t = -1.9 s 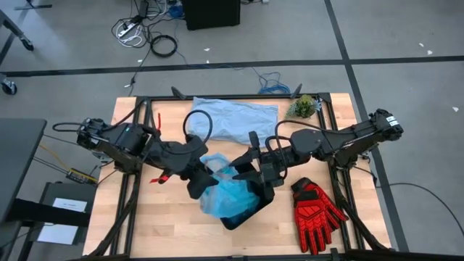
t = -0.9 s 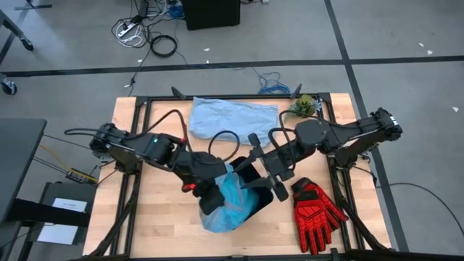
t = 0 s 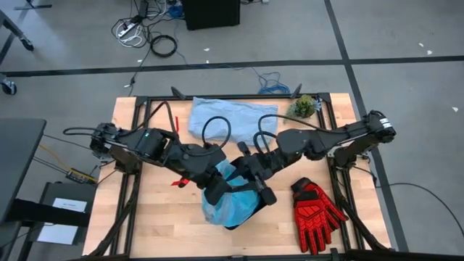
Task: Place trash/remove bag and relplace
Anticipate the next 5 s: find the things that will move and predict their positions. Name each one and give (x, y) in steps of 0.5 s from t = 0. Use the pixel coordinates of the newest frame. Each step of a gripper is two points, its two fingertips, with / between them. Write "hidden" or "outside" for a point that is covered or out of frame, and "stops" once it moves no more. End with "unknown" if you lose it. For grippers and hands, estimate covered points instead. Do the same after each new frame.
blue drawstring trash bag: (230, 194) (231, 196) (230, 200) (229, 200) (229, 202) (229, 204) (229, 206) (230, 203) (229, 197) (229, 194) (228, 189)
robot's left gripper: (231, 190)/(231, 190) (226, 204)/(226, 204) (222, 214)/(223, 215) (224, 212)/(224, 212) (228, 217)/(228, 218) (230, 215)/(231, 215) (236, 212)/(236, 213) (239, 205)/(239, 206) (233, 198)/(235, 202) (228, 200)/(229, 205) (222, 186)/(223, 192)
robot's right gripper: (231, 192)/(227, 182) (228, 190)/(228, 189) (227, 191)/(226, 190) (234, 204)/(225, 189) (229, 203)/(221, 190) (228, 206)/(222, 196) (230, 208)/(225, 201) (226, 203)/(226, 203) (225, 191)/(225, 191) (225, 173)/(225, 173) (228, 161)/(228, 161)

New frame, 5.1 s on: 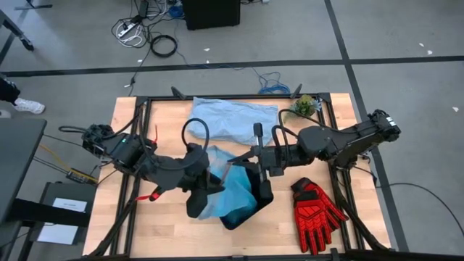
blue drawstring trash bag: (228, 188) (233, 186) (240, 183) (243, 178) (241, 174) stops
robot's left gripper: (223, 183)/(224, 189) (228, 177)/(228, 181) (242, 164)/(243, 168) (248, 140)/(248, 141) (254, 123)/(256, 131) (257, 124)/(261, 142) (252, 117)/(259, 134) (264, 115)/(271, 135) (264, 117)/(267, 125) (264, 117)/(267, 126) (268, 126)/(269, 137)
robot's right gripper: (228, 162)/(228, 162) (253, 157)/(248, 144) (257, 141)/(254, 131) (255, 127)/(255, 126) (249, 114)/(249, 114) (242, 112)/(242, 112) (253, 109)/(253, 109) (246, 118)/(246, 118) (247, 114)/(247, 114) (249, 109)/(249, 109) (252, 104)/(252, 104)

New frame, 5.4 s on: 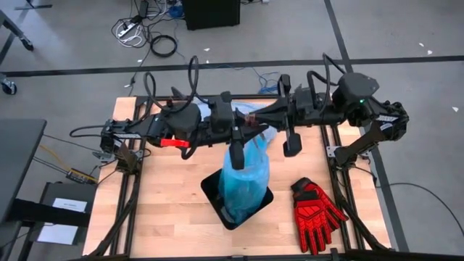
blue drawstring trash bag: (244, 173) (242, 174) (240, 174) (238, 173) (237, 172) (238, 175) (239, 177) (241, 181) (241, 183) stops
robot's left gripper: (266, 121)/(268, 126) (263, 123)/(263, 123) (262, 116)/(262, 116) (257, 116)/(257, 116) (254, 113)/(254, 113) (259, 120)/(259, 120) (259, 119)/(259, 119) (257, 122)/(257, 122) (254, 134)/(254, 134) (251, 135)/(251, 135) (250, 132)/(250, 132)
robot's right gripper: (250, 115)/(250, 115) (262, 122)/(261, 115) (257, 137)/(257, 121) (254, 148)/(255, 134) (260, 152)/(263, 138) (246, 154)/(247, 140) (245, 152)/(245, 152) (250, 171)/(250, 170) (265, 160)/(265, 147) (256, 156)/(256, 144) (239, 154)/(239, 146)

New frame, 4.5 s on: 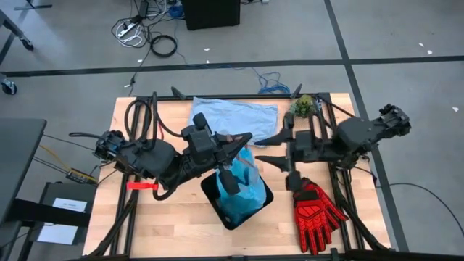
blue drawstring trash bag: (241, 185) (241, 185) (239, 185) (238, 183) (238, 182) (237, 181) (233, 179) (221, 170) (211, 161) (215, 164) (224, 173)
robot's left gripper: (251, 135)/(251, 135) (250, 132)/(250, 132) (239, 121)/(239, 121) (235, 119)/(235, 119) (233, 119)/(233, 119) (230, 116)/(230, 116) (222, 108)/(222, 108) (184, 71)/(184, 71) (131, 33)/(131, 33) (182, 73)/(182, 73) (203, 94)/(203, 94)
robot's right gripper: (256, 156)/(256, 144) (239, 154)/(239, 146) (239, 156)/(239, 156) (243, 167)/(243, 167) (242, 163)/(241, 159) (257, 152)/(254, 139) (265, 167)/(259, 154) (256, 180)/(251, 168) (243, 172)/(241, 159) (249, 151)/(249, 150) (253, 157)/(253, 156)

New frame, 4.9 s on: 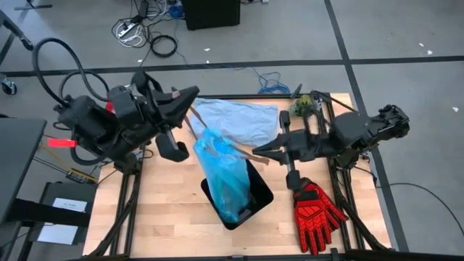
blue drawstring trash bag: (224, 173) (226, 174) (227, 176) (232, 181) (237, 185) stops
robot's left gripper: (200, 90)/(200, 90) (205, 94)/(205, 94) (204, 93)/(204, 93) (227, 117)/(227, 117) (258, 148)/(258, 149) (268, 149)/(269, 150) (279, 158)/(280, 161) (269, 145)/(272, 149) (267, 148)/(272, 157) (259, 139)/(265, 147) (268, 144)/(273, 153)
robot's right gripper: (252, 152)/(252, 151) (251, 169)/(250, 157) (250, 160)/(249, 150) (249, 153)/(249, 153) (257, 141)/(257, 141) (265, 136)/(265, 136) (262, 130)/(262, 130) (265, 137)/(265, 137) (267, 131)/(267, 131) (270, 143)/(270, 143) (266, 141)/(266, 141)

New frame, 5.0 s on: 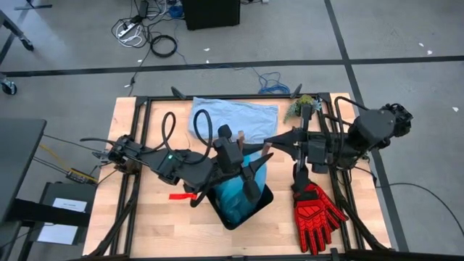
blue drawstring trash bag: (239, 185) (238, 185) (238, 186) (239, 186) (239, 186) (239, 186) (241, 185) (241, 183) (237, 180) (231, 173) (218, 157)
robot's left gripper: (268, 144)/(273, 153) (270, 145)/(271, 147) (266, 148)/(266, 148) (266, 146)/(266, 146) (263, 153)/(263, 153) (257, 149)/(263, 156) (257, 137)/(268, 151) (259, 139)/(266, 148) (262, 145)/(262, 145) (231, 117)/(231, 117) (198, 82)/(198, 82)
robot's right gripper: (266, 141)/(266, 141) (266, 144)/(266, 144) (272, 140)/(274, 131) (268, 139)/(271, 124) (264, 124)/(264, 124) (264, 135)/(264, 135) (267, 155)/(267, 155) (265, 152)/(265, 152) (260, 144)/(260, 142) (280, 141)/(275, 119) (264, 165)/(260, 150)

